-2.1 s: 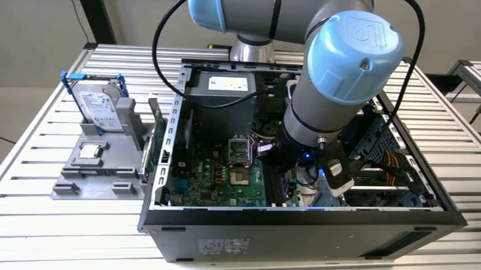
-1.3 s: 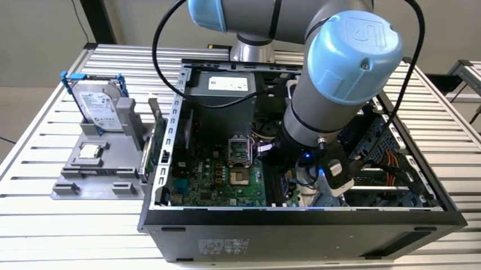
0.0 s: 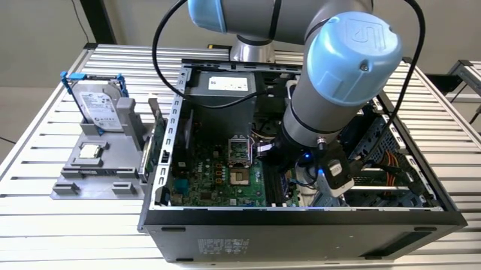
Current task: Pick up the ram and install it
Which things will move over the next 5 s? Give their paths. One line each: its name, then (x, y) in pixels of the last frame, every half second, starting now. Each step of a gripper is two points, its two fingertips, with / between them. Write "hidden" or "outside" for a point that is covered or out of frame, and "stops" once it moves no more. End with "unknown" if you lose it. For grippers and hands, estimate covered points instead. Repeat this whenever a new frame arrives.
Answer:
gripper: (281, 169)/(281, 169) (281, 170)/(281, 170) (281, 170)/(281, 170) (289, 169)/(275, 169) (303, 168)/(262, 167) (304, 167)/(262, 167) (305, 164)/(263, 163) (308, 158)/(265, 157) (310, 154)/(266, 153) stops

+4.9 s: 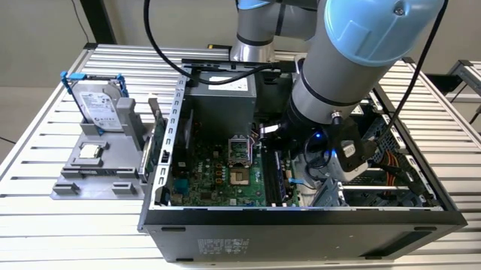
gripper: (311, 153)/(266, 152) (311, 152)/(266, 152) (312, 151)/(266, 150) (314, 147)/(267, 146) (314, 146)/(267, 145) (289, 149)/(289, 149) (289, 149)/(289, 149) (288, 149)/(288, 149) (288, 151)/(288, 151) (288, 148)/(288, 148) (289, 146)/(289, 146)

